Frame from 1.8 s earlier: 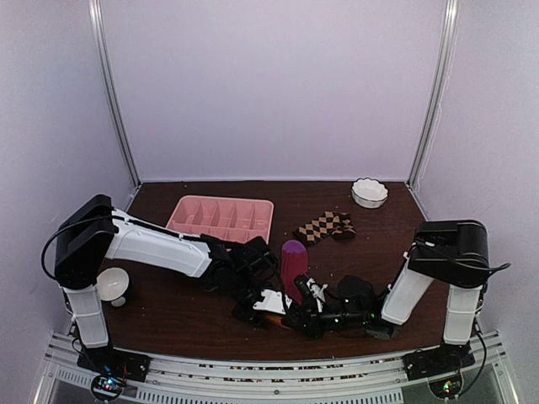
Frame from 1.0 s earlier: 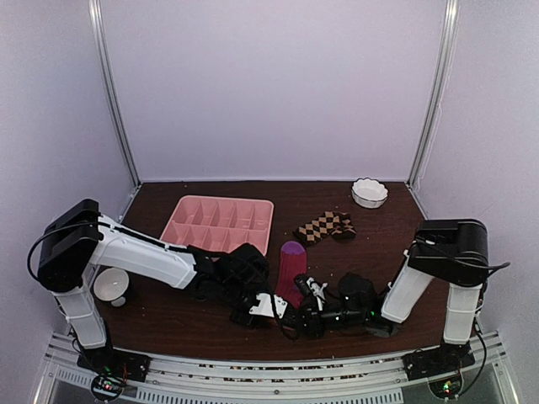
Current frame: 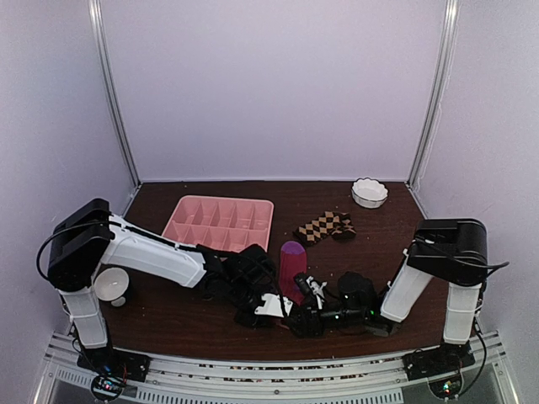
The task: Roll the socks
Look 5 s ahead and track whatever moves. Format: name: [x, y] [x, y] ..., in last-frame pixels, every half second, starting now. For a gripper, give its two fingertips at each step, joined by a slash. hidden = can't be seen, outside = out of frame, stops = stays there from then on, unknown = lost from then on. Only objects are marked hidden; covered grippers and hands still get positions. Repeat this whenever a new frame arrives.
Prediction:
left gripper: [271, 327]/[275, 323] [275, 322]/[278, 319] [275, 316]/[278, 313] [278, 317]/[281, 315] [280, 318]/[283, 316] [279, 318]/[282, 316] [269, 321]/[274, 317] [257, 326]/[263, 316] [267, 324]/[272, 316] [278, 320]/[281, 316] [281, 319]/[284, 316]
right gripper: [283, 324]/[285, 318] [287, 323]/[289, 317] [316, 317]/[316, 313] [307, 337]/[311, 331] [293, 337]/[298, 330] [284, 326]/[288, 320] [284, 323]/[288, 317] [285, 322]/[288, 317] [285, 323]/[288, 318] [285, 325]/[287, 321] [301, 332]/[304, 329]

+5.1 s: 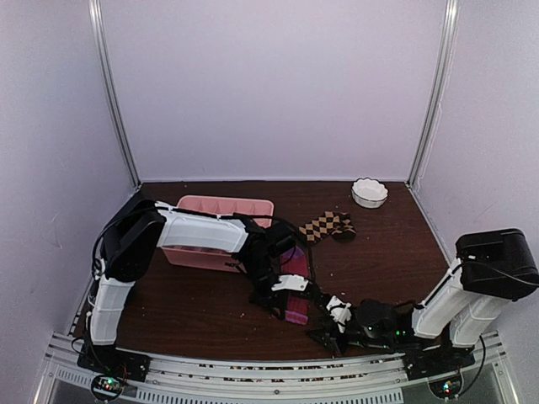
magenta and purple sock: [295, 285] [295, 285] [292, 287] [291, 288] [291, 288] [291, 288] [288, 287] stops
left gripper: [281, 319]/[285, 316] [281, 320]/[285, 318] [277, 322]/[281, 320] [275, 324]/[279, 321] [275, 324]/[279, 322] [275, 324]/[279, 322] [266, 322]/[271, 316] [254, 318]/[262, 310] [252, 319]/[260, 310] [258, 321]/[264, 314] [266, 325]/[271, 319]
right gripper: [305, 334]/[308, 331] [297, 345]/[302, 337] [285, 331]/[290, 324] [282, 327]/[286, 321] [284, 330]/[288, 323] [282, 329]/[287, 323] [280, 327]/[284, 322] [278, 326]/[281, 321] [276, 328]/[280, 323] [277, 328]/[280, 323] [281, 328]/[285, 323]

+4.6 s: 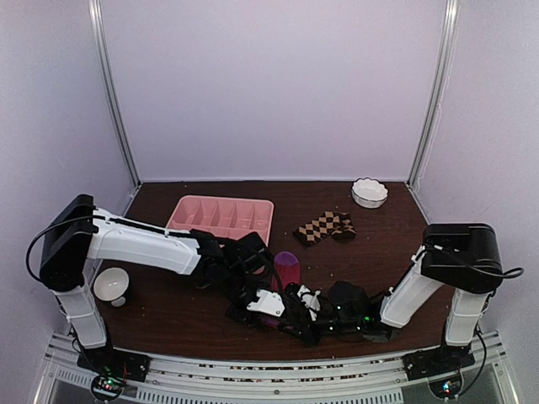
left gripper: [260, 327]/[266, 321] [268, 324]/[273, 319] [275, 321]/[279, 317] [275, 318]/[278, 315] [275, 319]/[278, 316] [274, 322]/[278, 319] [272, 322]/[276, 319] [270, 322]/[273, 319] [269, 321]/[272, 319] [269, 321]/[273, 318] [259, 322]/[264, 316]
right gripper: [277, 328]/[280, 323] [283, 327]/[286, 322] [291, 325]/[294, 319] [315, 311]/[314, 302] [310, 320]/[311, 310] [287, 332]/[291, 325] [280, 329]/[284, 323] [279, 327]/[283, 321] stops

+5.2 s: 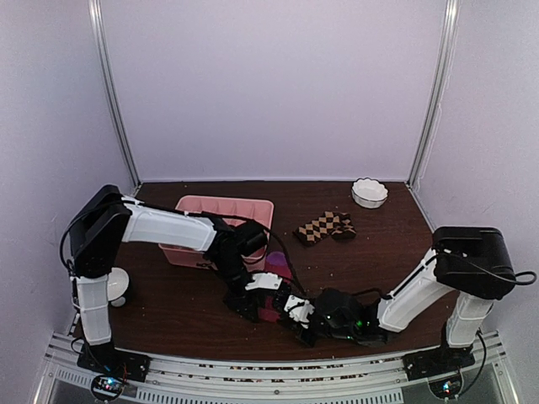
left gripper: [254, 322]/[259, 316] [253, 324]/[259, 317] [253, 326]/[258, 319] [252, 327]/[257, 319] [255, 323]/[260, 316] [257, 322]/[262, 316] [261, 321]/[265, 316] [270, 318]/[273, 314] [271, 318]/[274, 315] [270, 319]/[273, 316] [266, 323]/[270, 320]
right gripper: [277, 323]/[280, 318] [273, 321]/[276, 316] [269, 318]/[272, 313] [266, 317]/[269, 312] [268, 320]/[270, 315] [268, 321]/[271, 316] [270, 321]/[272, 316] [281, 328]/[284, 323] [301, 322]/[303, 317] [318, 316]/[319, 311] [312, 323]/[314, 317]

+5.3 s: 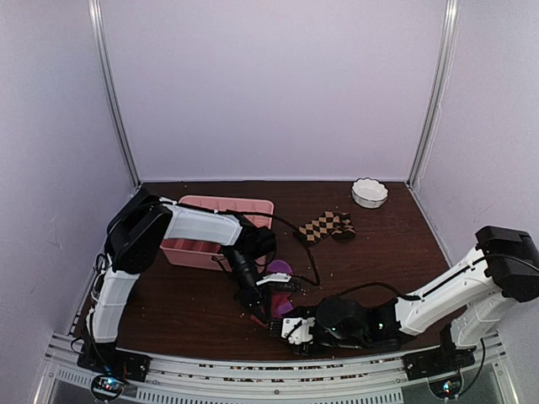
left gripper: [265, 323]/[269, 321] [265, 324]/[269, 321] [257, 318]/[261, 314] [247, 311]/[251, 306] [240, 312]/[244, 305] [239, 327]/[244, 317] [248, 333]/[255, 324] [261, 332]/[266, 326] [268, 325]/[272, 321] [273, 314]/[277, 311] [272, 314]/[275, 311]
right gripper: [281, 339]/[285, 332] [271, 343]/[274, 335] [270, 339]/[273, 332] [271, 334]/[274, 328] [272, 330]/[275, 324] [272, 328]/[275, 323] [274, 327]/[277, 322] [279, 326]/[280, 320] [284, 322]/[285, 317] [294, 315]/[295, 310] [317, 307]/[316, 303]

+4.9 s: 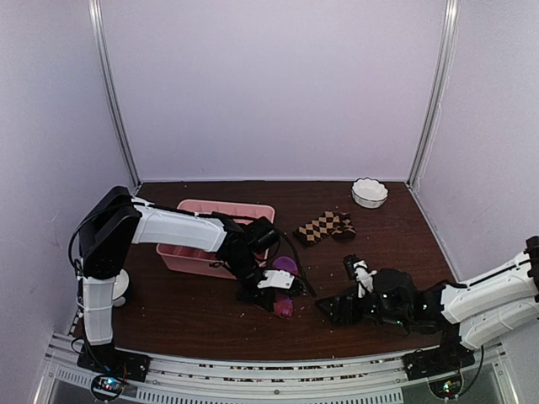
magenta and purple sock: [283, 288] [279, 303] [279, 303] [279, 302] [276, 304] [271, 309] [264, 314] [272, 292] [274, 289] stops
left gripper: [272, 312]/[275, 309] [270, 326]/[273, 322] [269, 325]/[272, 322] [268, 326]/[272, 322] [263, 321]/[267, 316] [254, 309]/[260, 303] [256, 306]/[262, 300] [242, 299]/[247, 292] [252, 318]/[258, 310] [259, 320]/[264, 315] [259, 325]/[264, 319]
right gripper: [316, 306]/[315, 301] [323, 321]/[322, 315] [285, 334]/[289, 327] [273, 330]/[278, 324] [273, 329]/[277, 323] [272, 333]/[275, 328] [262, 337]/[265, 332] [269, 318]/[272, 314] [269, 315]/[272, 310] [272, 314]/[275, 309] [275, 314]/[277, 308]

